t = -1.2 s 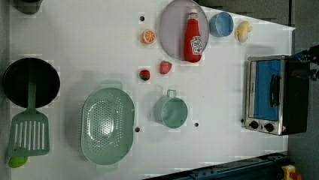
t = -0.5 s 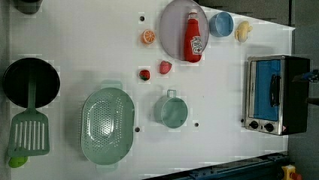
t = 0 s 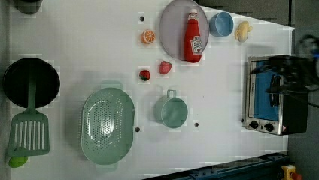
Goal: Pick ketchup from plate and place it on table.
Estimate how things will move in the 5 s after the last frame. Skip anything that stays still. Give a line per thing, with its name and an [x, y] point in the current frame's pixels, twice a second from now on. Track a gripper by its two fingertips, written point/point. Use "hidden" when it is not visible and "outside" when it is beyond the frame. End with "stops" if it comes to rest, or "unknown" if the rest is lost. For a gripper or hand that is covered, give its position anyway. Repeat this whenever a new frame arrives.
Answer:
red ketchup bottle: [193, 38] [193, 38] [193, 38] [193, 38] [193, 39] [193, 39] [194, 37] [201, 37] [243, 32] [268, 54] [252, 82]
black robot gripper: [251, 73]/[266, 91] [222, 65]/[239, 76] [212, 50]/[229, 57] [200, 36]/[217, 41] [184, 40]/[201, 43] [182, 41]/[199, 43] [183, 38]/[199, 40] [190, 38]/[206, 41] [230, 31]/[250, 36] [255, 52]/[275, 58] [239, 82]/[258, 86]

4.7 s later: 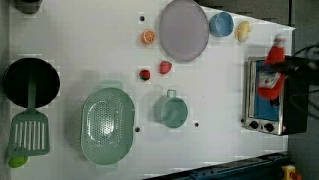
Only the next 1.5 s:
red ketchup bottle: [272, 71] [238, 91] [220, 97] [209, 100]
black robot gripper: [259, 69]/[279, 74] [225, 91]/[242, 95] [211, 96]/[227, 99] [220, 87]/[236, 94]

